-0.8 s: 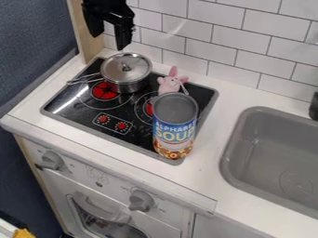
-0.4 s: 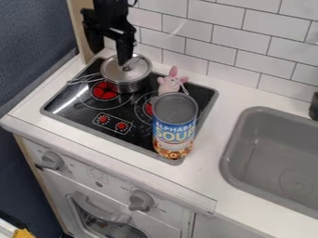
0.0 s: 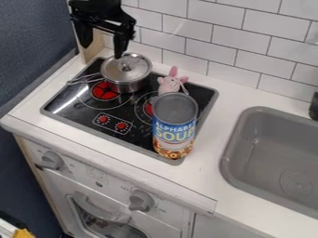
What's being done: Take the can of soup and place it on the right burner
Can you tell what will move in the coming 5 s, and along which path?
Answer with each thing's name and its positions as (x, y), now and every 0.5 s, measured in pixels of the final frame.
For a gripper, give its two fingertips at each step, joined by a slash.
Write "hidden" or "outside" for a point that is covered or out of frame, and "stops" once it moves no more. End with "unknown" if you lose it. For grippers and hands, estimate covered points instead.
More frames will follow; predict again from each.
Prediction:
alphabet soup can: (174, 126) (174, 126) (174, 126) (174, 126) (174, 126) (175, 124) (176, 111) (174, 103) (164, 93) (160, 90) (155, 86)
black robot gripper: (85, 48)/(118, 59) (98, 78)/(138, 86) (111, 108)/(158, 113) (125, 139)/(172, 143) (145, 158)/(191, 160) (170, 158)/(211, 157) (174, 143)/(210, 142) (166, 132)/(200, 130) (155, 121)/(187, 115) (150, 111)/(183, 104) (146, 100)/(179, 94)

